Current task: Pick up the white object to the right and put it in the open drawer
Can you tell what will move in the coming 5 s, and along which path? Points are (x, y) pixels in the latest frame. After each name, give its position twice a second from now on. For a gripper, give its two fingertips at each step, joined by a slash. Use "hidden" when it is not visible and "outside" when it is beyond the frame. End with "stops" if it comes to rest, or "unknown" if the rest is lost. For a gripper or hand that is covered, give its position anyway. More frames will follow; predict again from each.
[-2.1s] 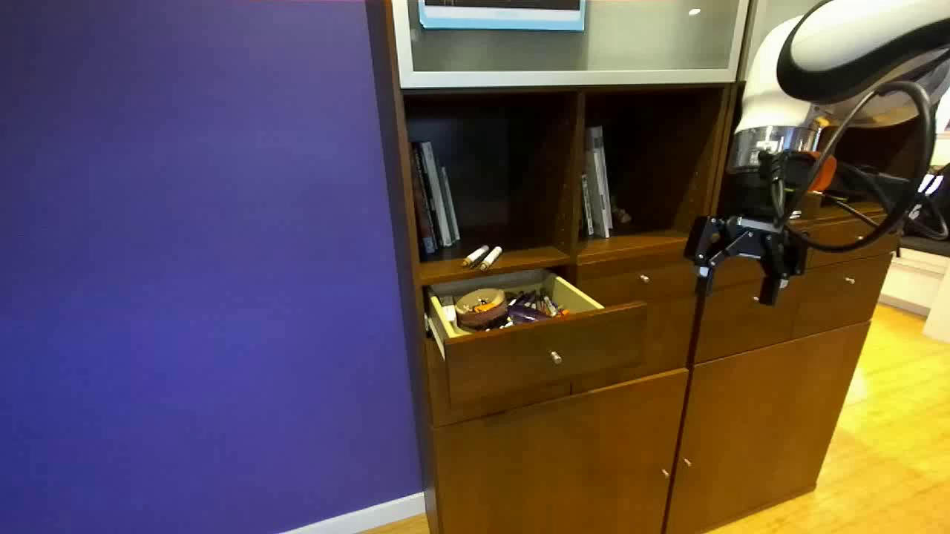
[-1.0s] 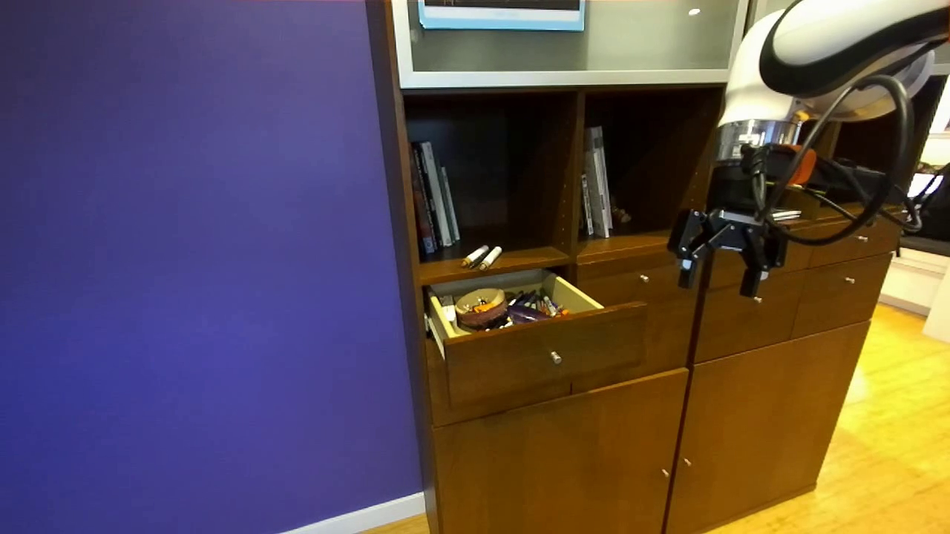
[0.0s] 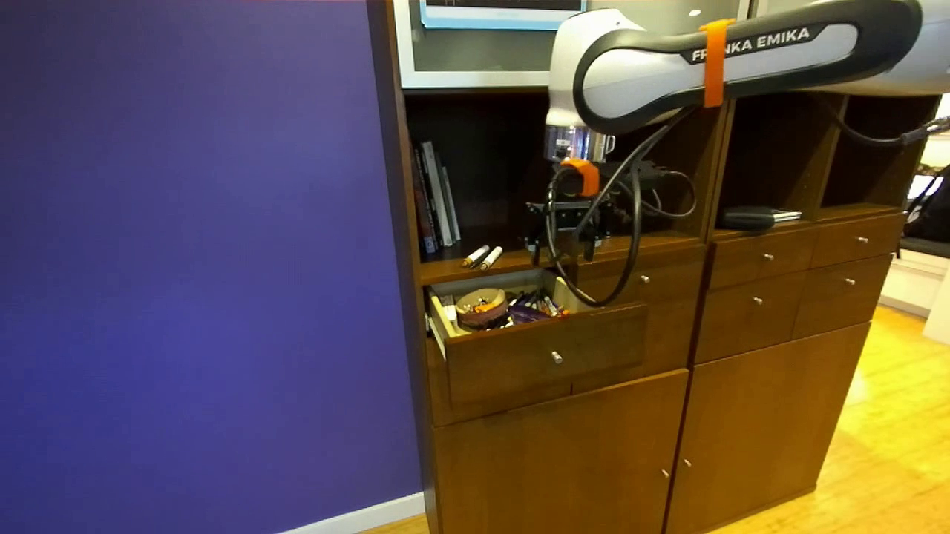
gripper: (588, 258)/(539, 262) (555, 252)/(510, 259) (544, 248)/(501, 254) (529, 248)/(488, 253) (521, 249)/(480, 253) (521, 252)/(481, 255) (527, 253)/(486, 257) (530, 251)/(490, 257) (528, 253)/(499, 257) (515, 256)/(507, 257) (509, 258)/(501, 259)

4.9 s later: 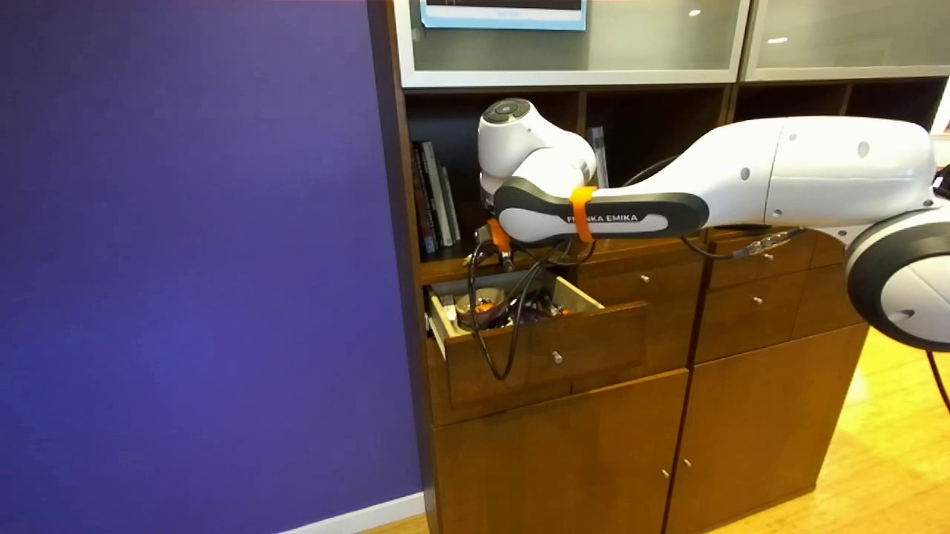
white marker: (505, 257) (506, 252) (520, 251) (540, 262) (540, 281) (537, 295) (533, 300) stops
gripper: (511, 257)/(503, 258) (504, 255)/(495, 256) (528, 245)/(518, 245) (550, 262)/(541, 262) (553, 276)/(545, 275) (547, 286)/(538, 285) (545, 291)/(534, 291) (550, 284)/(517, 283) (549, 268)/(504, 271) (555, 245)/(507, 247) (555, 239)/(505, 241)

